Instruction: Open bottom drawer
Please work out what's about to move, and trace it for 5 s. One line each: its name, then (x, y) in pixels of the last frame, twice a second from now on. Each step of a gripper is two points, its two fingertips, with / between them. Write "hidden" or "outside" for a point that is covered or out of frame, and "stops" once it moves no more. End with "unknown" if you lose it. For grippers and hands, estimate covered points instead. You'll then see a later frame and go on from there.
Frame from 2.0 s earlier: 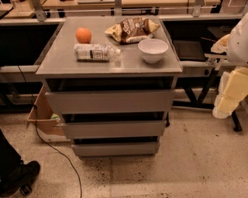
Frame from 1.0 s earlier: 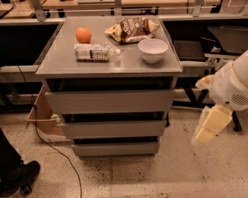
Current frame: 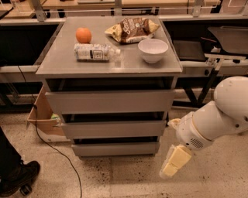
robot gripper with yellow fingers: (168, 123)/(164, 176) (158, 133)/(152, 181) (149, 143)/(140, 187) (141, 150)/(130, 190) (135, 150)/(124, 187) (130, 150)/(118, 185) (130, 149)/(117, 182) (132, 146)/(118, 179) (133, 143)/(120, 176) (138, 140)/(126, 171) (144, 137)/(132, 167)

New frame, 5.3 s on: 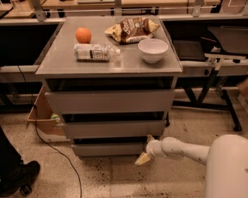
robot gripper with yellow fingers: (148, 135)/(136, 164) (146, 136)/(136, 165) (146, 138)/(136, 167) (147, 140)/(135, 168) (147, 140)/(136, 168) (148, 139)/(137, 166) (147, 138)/(136, 164) (146, 137)/(134, 162) (145, 138)/(134, 159) (143, 140)/(137, 152) (142, 143)/(138, 152)

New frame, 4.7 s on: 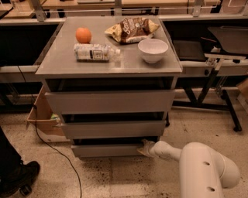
grey drawer: (115, 148) (115, 150) (115, 151) (116, 153) (116, 155) (116, 156) stops
robot gripper with yellow fingers: (143, 140)/(138, 150) (142, 143)/(138, 152) (141, 147)/(138, 155) (143, 150)/(141, 163) (147, 153)/(147, 176) (150, 155)/(153, 186) (150, 155)/(156, 187) (151, 149)/(152, 181) (148, 145)/(147, 178) (147, 149)/(147, 176) (145, 153)/(147, 175)

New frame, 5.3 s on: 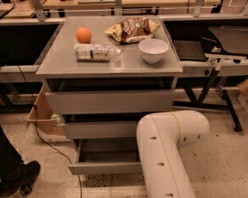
grey drawer: (116, 157) (116, 160) (116, 161) (116, 161) (116, 161) (116, 161) (116, 161) (116, 161) (116, 161) stops
robot gripper with yellow fingers: (144, 156)/(146, 174) (148, 161)/(150, 177) (150, 162)/(153, 179) (150, 160)/(149, 175) (148, 152)/(148, 175) (147, 155)/(146, 164) (145, 155)/(144, 157) (142, 156)/(142, 158) (142, 159)/(142, 162) (143, 164)/(143, 167) (145, 169)/(145, 171)

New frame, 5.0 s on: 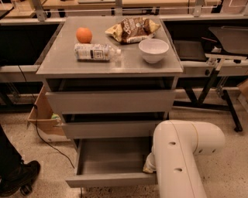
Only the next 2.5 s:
robot gripper with yellow fingers: (145, 169)/(145, 171) (146, 169)/(146, 172) (147, 169)/(147, 172) (149, 167)/(149, 170) (151, 160)/(151, 163) (154, 153)/(153, 156)

